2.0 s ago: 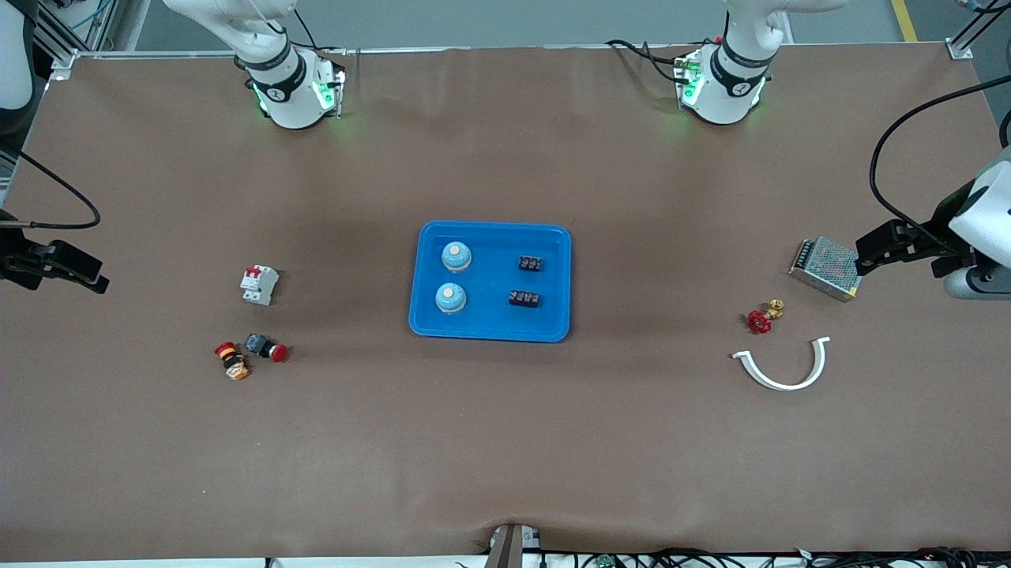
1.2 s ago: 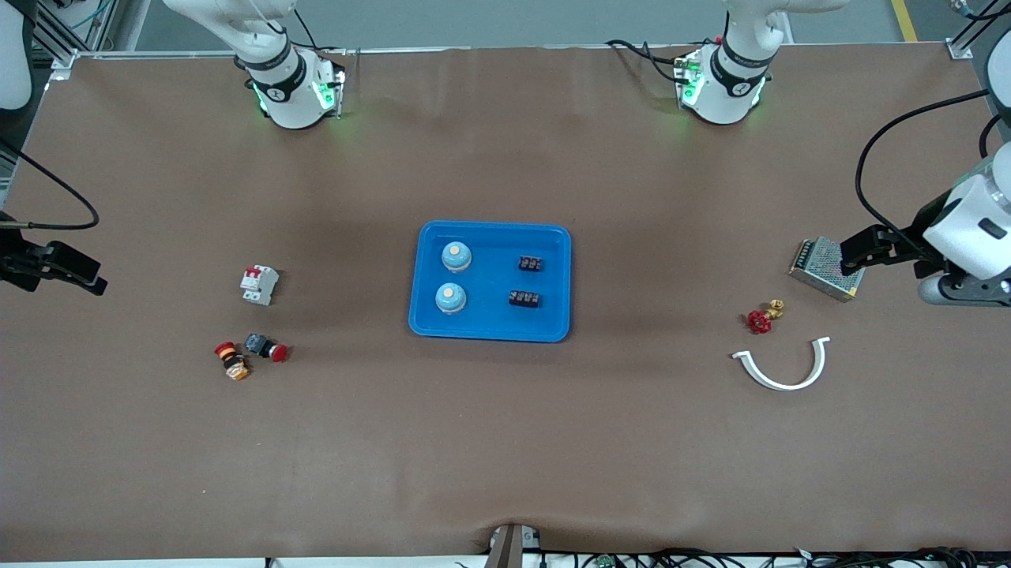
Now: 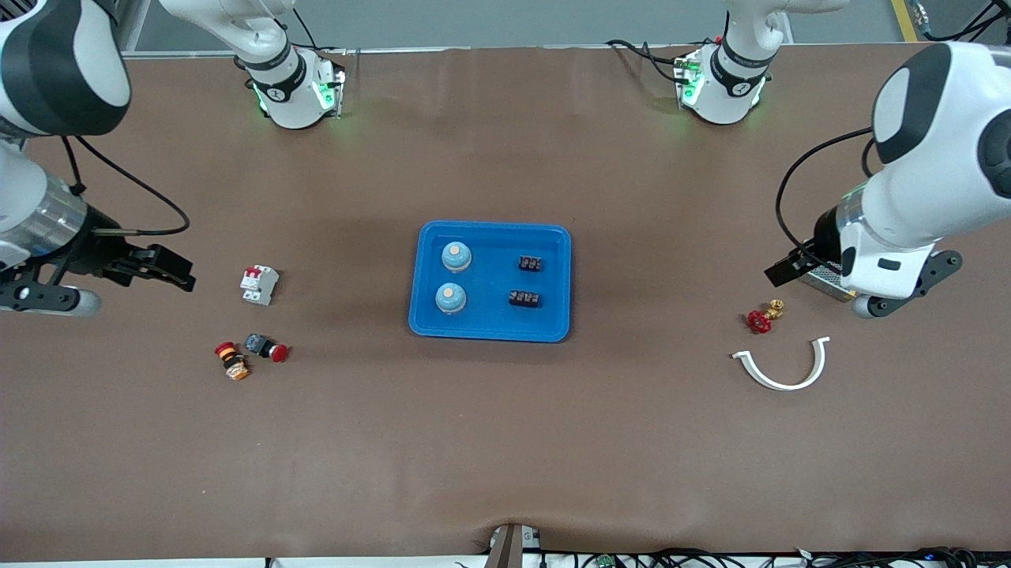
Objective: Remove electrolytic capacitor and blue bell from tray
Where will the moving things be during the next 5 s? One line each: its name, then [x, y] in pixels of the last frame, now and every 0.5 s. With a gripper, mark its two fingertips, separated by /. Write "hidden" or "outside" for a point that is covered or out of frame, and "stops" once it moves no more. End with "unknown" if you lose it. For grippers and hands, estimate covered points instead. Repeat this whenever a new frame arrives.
robot's left gripper: [772, 276]/[819, 245] [735, 296]/[762, 252] [700, 298]/[721, 256] [662, 271]/[678, 229] [642, 264]/[654, 223] [605, 268]/[611, 227] [577, 275]/[582, 235] [558, 275]/[560, 237] [546, 277]/[548, 239] [534, 279]/[537, 242] [529, 283]/[532, 247]
robot's right gripper: [133, 281]/[190, 285] [223, 269]/[278, 277] [341, 260]/[390, 272] [395, 266]/[442, 275] [422, 274]/[467, 281] [422, 285]/[465, 286] [425, 290]/[467, 289] stops

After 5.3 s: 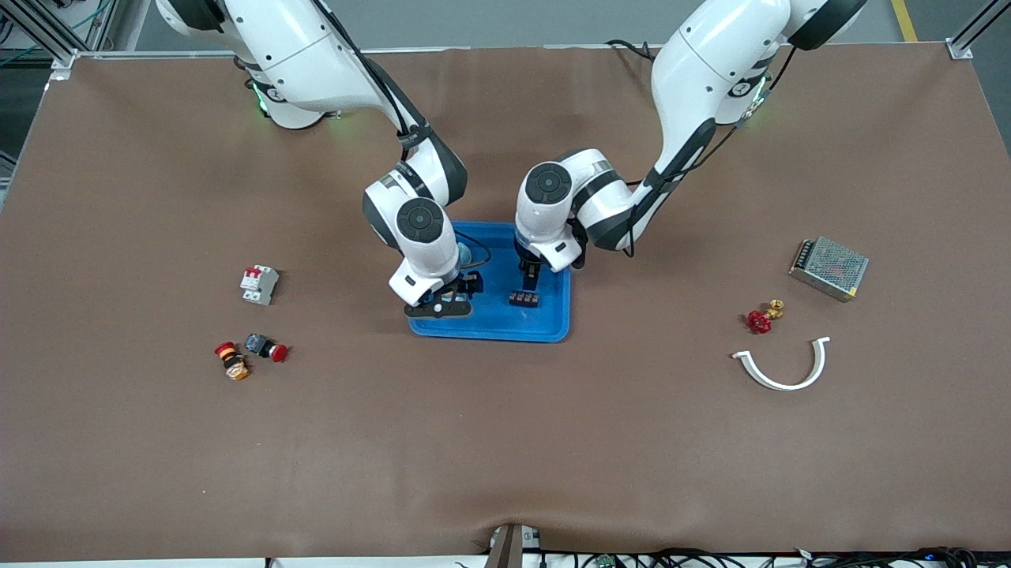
blue bell: [450, 298] [450, 298] [450, 298] [450, 298] [450, 295] [338, 283] [179, 275] [119, 287] [138, 286] [161, 287] [181, 290]
robot's left gripper: [528, 283]/[531, 247] [528, 278]/[530, 256] [526, 276]/[528, 263] [524, 287]/[526, 274] [539, 284]/[545, 271] [585, 283]/[594, 271] [610, 281]/[621, 271] [648, 298]/[662, 291] [684, 313]/[700, 310] [691, 309]/[707, 308] [670, 290]/[686, 291]
robot's right gripper: [428, 297]/[468, 295] [430, 297]/[470, 295] [431, 297]/[470, 295] [437, 299]/[465, 298] [436, 299]/[464, 297] [323, 283]/[357, 274] [154, 282]/[186, 261] [92, 296]/[123, 273] [122, 295]/[149, 275] [150, 291]/[175, 272] [166, 297]/[191, 280]

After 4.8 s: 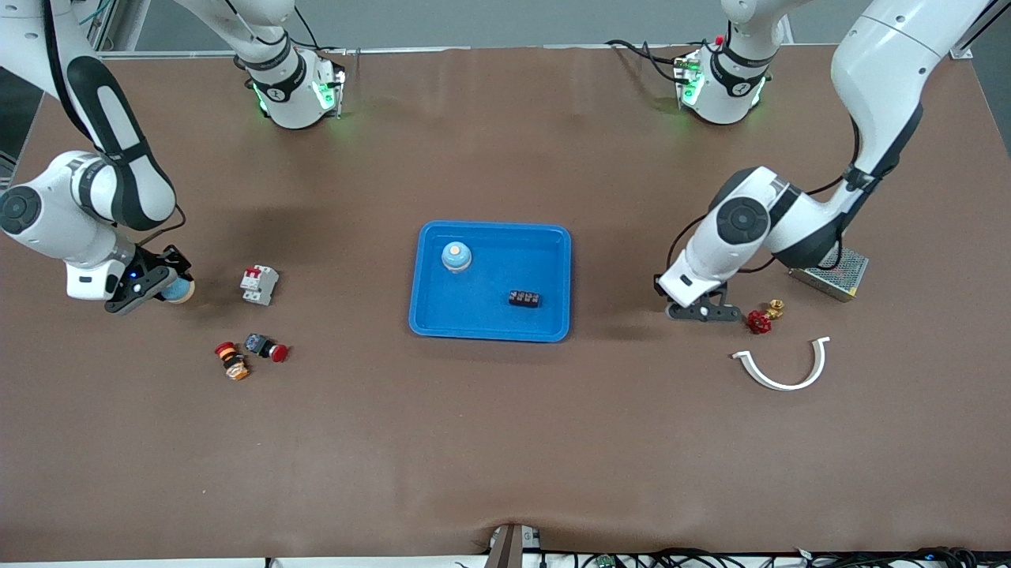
blue bell: [177, 289] [187, 292] [194, 293] stops
robot's left gripper: [671, 298]/[686, 298] [668, 284]/[683, 285] [664, 282]/[678, 283] [660, 281]/[674, 282] [653, 282]/[676, 283] [645, 293]/[684, 286] [617, 307]/[648, 282] [579, 304]/[601, 272] [549, 309]/[566, 274] [541, 317]/[549, 279] [541, 325]/[541, 286]
robot's right gripper: [162, 296]/[187, 279] [173, 298]/[197, 281] [179, 300]/[203, 283] [176, 303]/[207, 281] [162, 298]/[197, 275] [176, 269]/[220, 255] [275, 262]/[324, 261] [363, 261]/[410, 267] [419, 233]/[463, 238] [432, 224]/[474, 229] [442, 226]/[483, 232]

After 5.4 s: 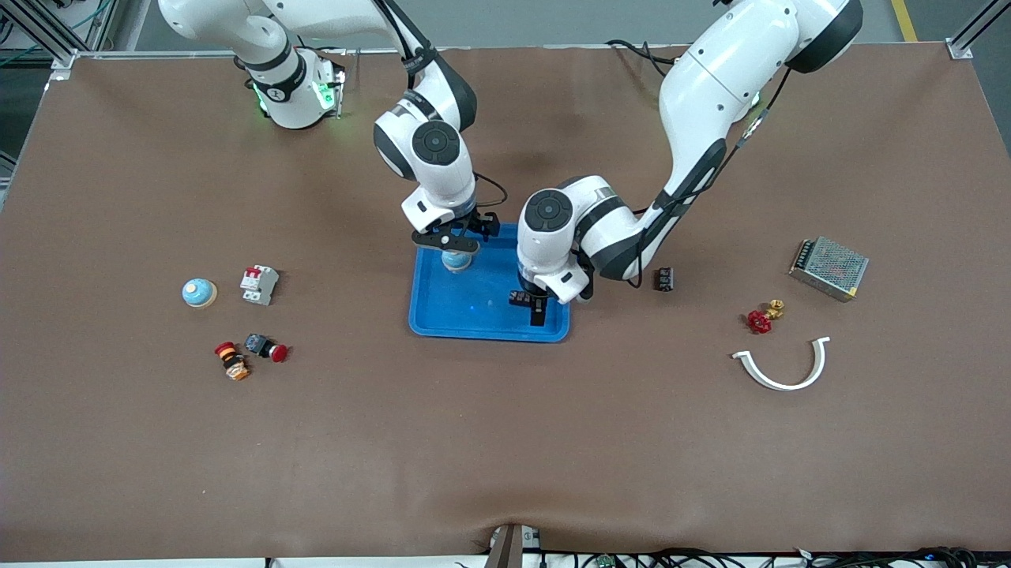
blue bell: [457, 256] [457, 256] [457, 256] [457, 256] hidden hidden [385, 275] [316, 281] [312, 285] [309, 290] [310, 296]
robot's left gripper: [536, 319]/[536, 281] [529, 316]/[530, 278] [523, 316]/[525, 278] [523, 309]/[524, 287] [523, 307]/[524, 293] [532, 315]/[534, 301] [535, 313]/[542, 299] [560, 316]/[572, 307] [599, 330]/[615, 325] [636, 349]/[652, 346] [662, 362]/[678, 361]
robot's right gripper: [445, 232]/[484, 238] [436, 248]/[474, 255] [437, 254]/[475, 260] [438, 254]/[475, 260] [444, 258]/[470, 262] [440, 266]/[466, 270] [377, 269]/[408, 271] [305, 276]/[337, 273] [291, 289]/[321, 283] [295, 293]/[324, 287] [298, 301]/[325, 295]

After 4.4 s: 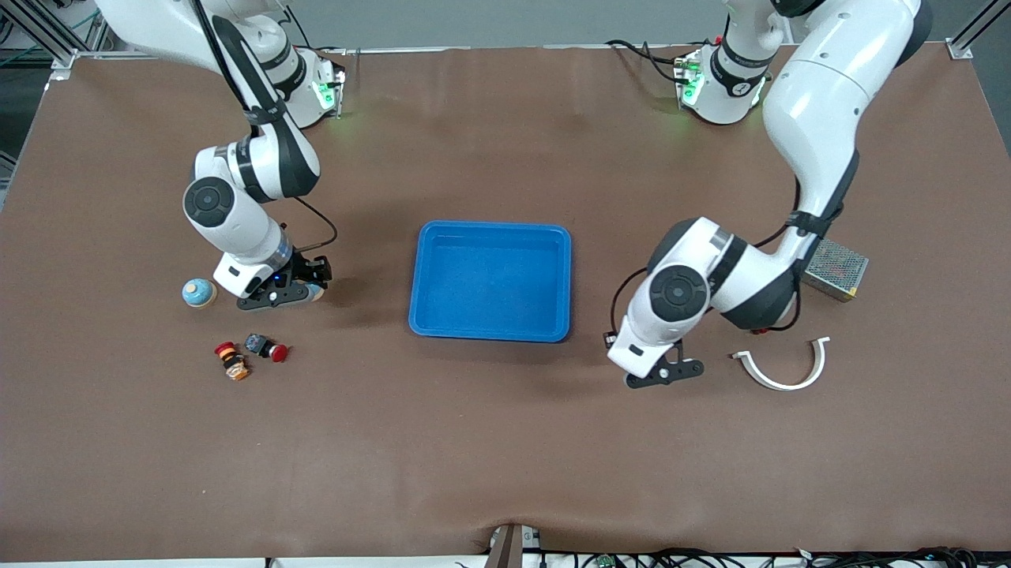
robot's left gripper: [628, 345]/[644, 342] [657, 361]/[674, 359] [667, 369]/[684, 369] [670, 364]/[686, 365] [651, 349]/[667, 351] stops
robot's right gripper: [294, 291]/[322, 285] [301, 299]/[328, 293] [284, 307]/[311, 300] [290, 309]/[317, 302] [298, 307]/[325, 300] [290, 307]/[329, 297] [259, 270]/[304, 261] [178, 211]/[232, 204] [62, 210]/[124, 207] [38, 220]/[103, 218] [2, 217]/[70, 218]

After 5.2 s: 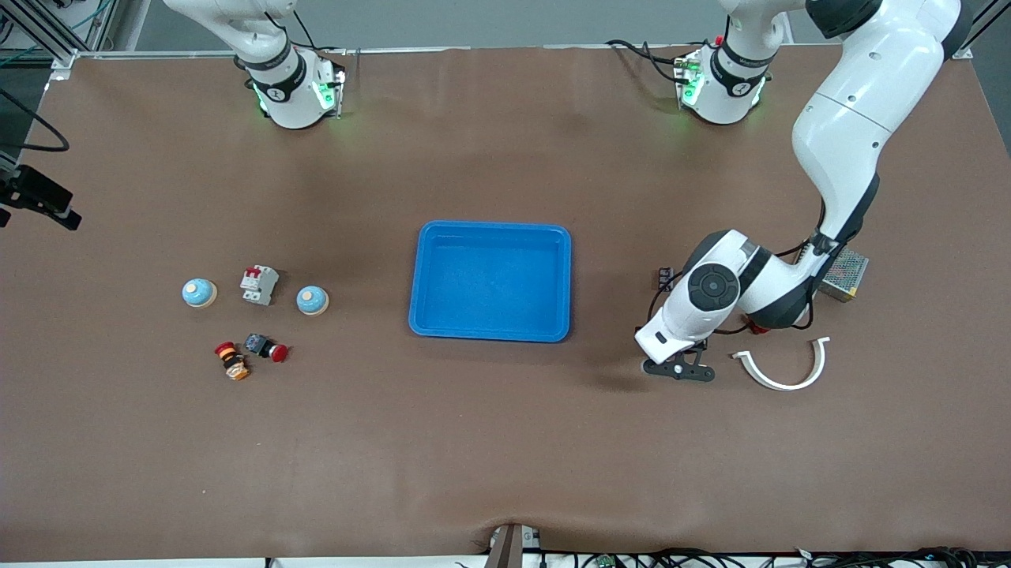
robot's left gripper: [653, 350]/[669, 352] [648, 349]/[681, 353] [651, 349]/[694, 352] [661, 363]/[707, 363] [689, 376]/[736, 372] [750, 385]/[799, 379] [780, 389]/[830, 383] [777, 390]/[827, 384] [766, 391]/[817, 385] [780, 369]/[835, 364] [826, 302]/[888, 299]
robot's right gripper: [9, 222]/[76, 225] [16, 241]/[83, 243] [13, 242]/[81, 242] [13, 242]/[81, 242] [15, 242]/[83, 242] [20, 243]/[88, 242] [25, 243]/[93, 242] [22, 242]/[90, 241] [18, 242]/[87, 241] [7, 240]/[76, 241] [1, 240]/[71, 240]

